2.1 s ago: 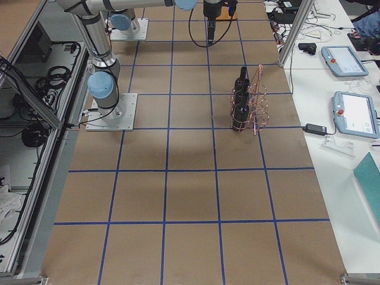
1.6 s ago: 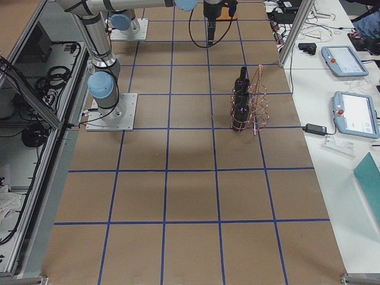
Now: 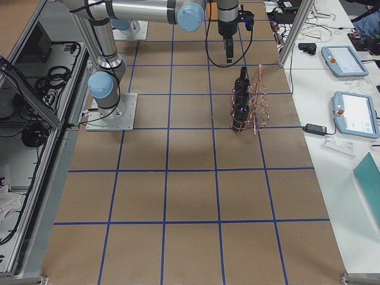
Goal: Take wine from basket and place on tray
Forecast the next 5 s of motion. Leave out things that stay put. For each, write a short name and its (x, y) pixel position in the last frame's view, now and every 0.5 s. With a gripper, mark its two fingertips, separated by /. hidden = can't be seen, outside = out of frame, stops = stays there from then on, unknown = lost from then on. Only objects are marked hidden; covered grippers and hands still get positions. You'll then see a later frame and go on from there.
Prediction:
dark wine bottle: (242, 101) (242, 101) (242, 101) (242, 101) (243, 99) (243, 96) (243, 92) (236, 83) (229, 73) (224, 64) (219, 56)
robot's right gripper: (227, 49)/(229, 61) (235, 65)/(239, 77) (241, 76)/(244, 86) (243, 81)/(246, 90) (243, 84)/(245, 91) (244, 85)/(245, 89) (246, 79)/(247, 83) (239, 65)/(240, 69) (228, 51)/(229, 56) (223, 45)/(224, 50) (220, 36)/(220, 40)

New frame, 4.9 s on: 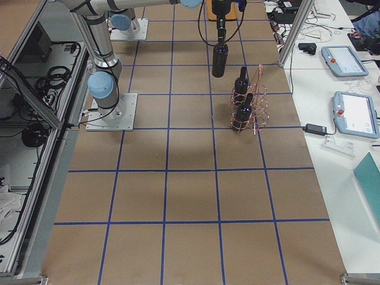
dark wine bottle: (220, 57) (215, 48) (206, 44) (199, 44) (194, 45) stops
robot's left gripper: outside outside outside outside outside outside outside outside outside/(197, 7) (195, 19)/(195, 27) (194, 25)/(194, 34)
robot's right gripper: (220, 37)/(220, 41) (215, 29)/(215, 33) (206, 27)/(205, 31) (198, 27)/(197, 31) (194, 29)/(193, 33) (193, 30)/(192, 34) (196, 19)/(194, 28) (210, 20)/(210, 30) (213, 29)/(215, 40) (208, 32)/(209, 43) (206, 31)/(208, 42)

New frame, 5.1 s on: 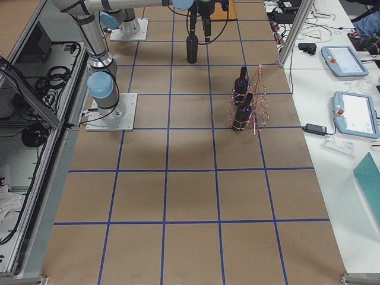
dark wine bottle: (192, 46) (192, 43) (193, 41) (198, 31) (206, 12) (213, 5) (219, 1) stops
robot's left gripper: (194, 25)/(193, 33) (193, 27)/(193, 33) (193, 27)/(192, 30) (198, 13)/(198, 16) outside outside outside outside stops
robot's right gripper: (206, 31)/(208, 42) (204, 34)/(206, 44) (203, 34)/(205, 45) (201, 32)/(202, 43) (200, 32)/(201, 43) (200, 31)/(201, 42) (200, 30)/(201, 41) (200, 29)/(201, 40) stops

